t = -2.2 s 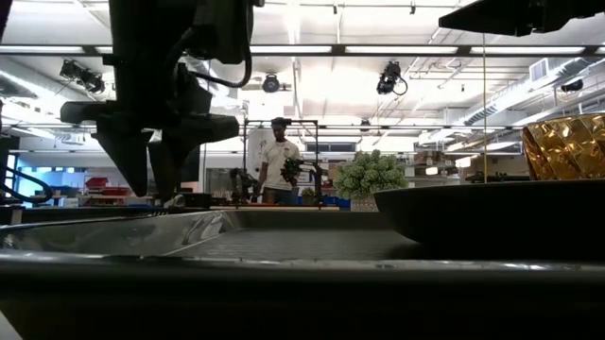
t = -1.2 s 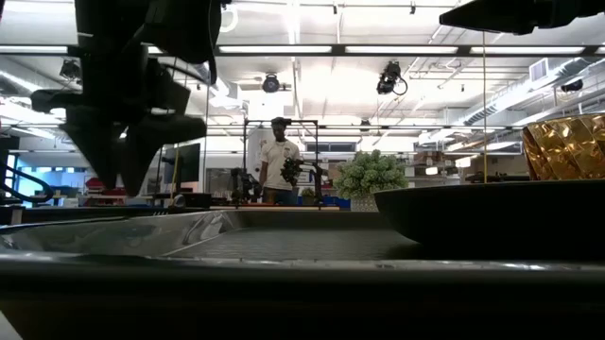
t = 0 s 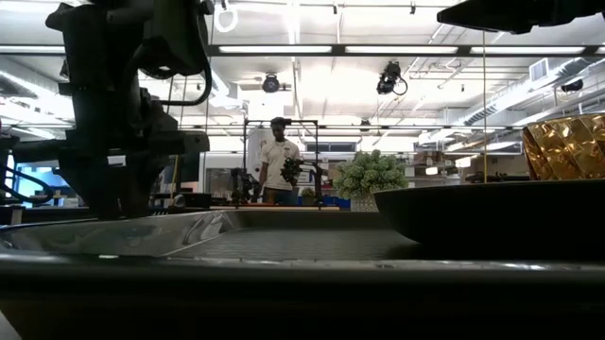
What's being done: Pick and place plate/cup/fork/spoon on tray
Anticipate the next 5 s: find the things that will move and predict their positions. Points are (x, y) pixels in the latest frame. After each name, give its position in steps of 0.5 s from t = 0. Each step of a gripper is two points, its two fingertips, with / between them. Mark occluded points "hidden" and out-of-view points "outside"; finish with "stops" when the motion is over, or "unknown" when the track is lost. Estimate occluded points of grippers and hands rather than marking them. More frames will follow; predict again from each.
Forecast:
fork with orange handle: hidden hidden hidden hidden hidden (307, 197) (321, 225) (326, 242) (326, 242) (326, 242) (336, 240)
robot's left gripper: (115, 235)/(136, 234) (121, 236)/(130, 236) (129, 232)/(133, 232) (203, 173)/(206, 172) (297, 166)/(301, 165) (331, 205)/(335, 204) (336, 215)/(345, 213) (332, 216)/(345, 212) (308, 229)/(315, 227) (275, 234)/(274, 234) (277, 254)/(276, 255)

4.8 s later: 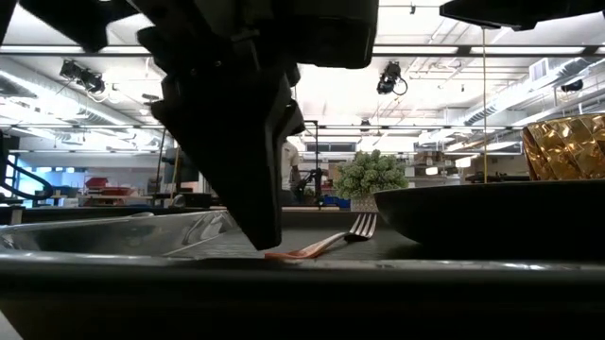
fork with orange handle: (326, 242) (349, 238) (352, 240) stops
robot's left gripper: (273, 243)/(272, 243) (312, 257)/(311, 258) (350, 248)/(352, 248) (374, 238)/(376, 238) (346, 238)/(347, 238) (342, 241)/(343, 241) (363, 234)/(364, 234) (338, 248)/(338, 248) (358, 256)/(359, 256) (287, 160)/(288, 158) (108, 117)/(108, 116)

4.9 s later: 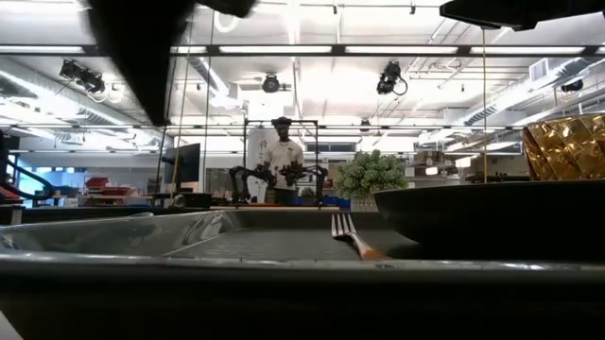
spoon with wooden handle: hidden hidden hidden hidden hidden hidden hidden hidden hidden (171, 161) (214, 184)
robot's left gripper: (159, 121)/(160, 120) outside outside (36, 201)/(77, 195) (25, 225)/(62, 228) (35, 251)/(72, 253) (31, 256)/(57, 259) (54, 256)/(65, 257) (87, 207)/(97, 208) (264, 155)/(272, 153) (291, 197)/(300, 195)

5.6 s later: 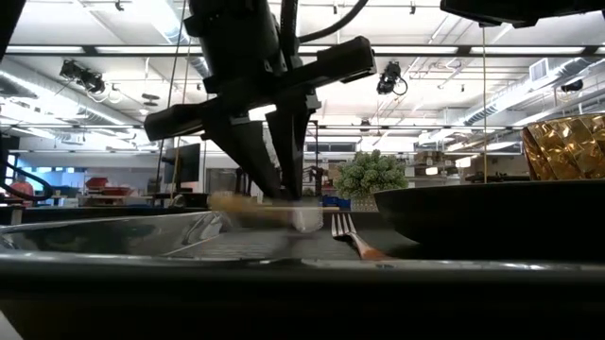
spoon with wooden handle: (267, 212) (274, 224) (282, 235) (288, 237) (294, 236) (292, 215) (285, 185) (281, 209) (276, 239) stops
robot's left gripper: (282, 202)/(300, 198) (265, 210)/(283, 207) (250, 231)/(257, 230) (271, 242)/(278, 240) (288, 220)/(293, 218) (328, 207)/(333, 207) (318, 236)/(323, 237) (315, 233)/(320, 234) (336, 205)/(341, 204) (347, 226)/(353, 224) (367, 223)/(373, 223)

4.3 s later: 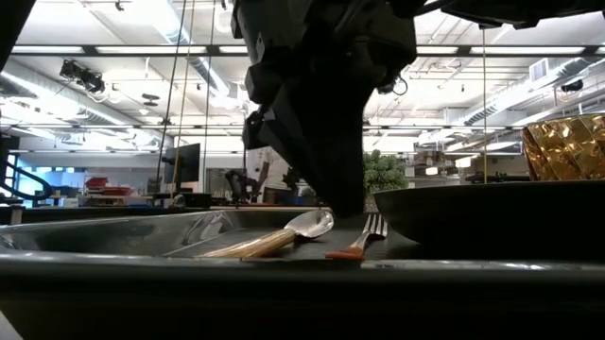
fork with orange handle: (363, 240) (363, 240) (367, 240) (371, 240) (381, 241) (381, 241) (372, 241) (362, 240) (351, 240) (374, 228) (369, 233)
dark plate: (529, 219) (529, 219) (530, 220) (530, 220) (531, 219) (534, 218) (538, 219) (542, 219) stops
robot's left gripper: (351, 212)/(356, 210) (364, 218)/(370, 217) (363, 245)/(369, 244) (357, 252)/(365, 251) (374, 235)/(382, 232) (380, 232)/(387, 230) (397, 236)/(404, 235) (395, 232)/(401, 232) (385, 232)/(390, 233) (372, 226)/(377, 227) (362, 228)/(367, 229)

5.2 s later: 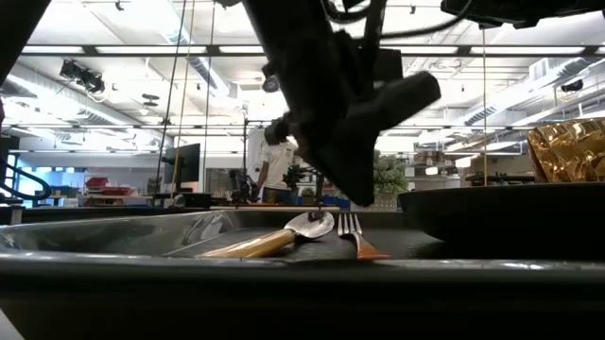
robot's left gripper: (366, 206)/(371, 206) (351, 200)/(355, 201) (346, 212)/(350, 213) (346, 222)/(350, 222) (342, 222)/(346, 223) (325, 203)/(329, 204) (313, 211)/(317, 211) (295, 212)/(299, 212) (288, 176)/(288, 175) (294, 212)/(297, 211) (286, 193)/(307, 185)

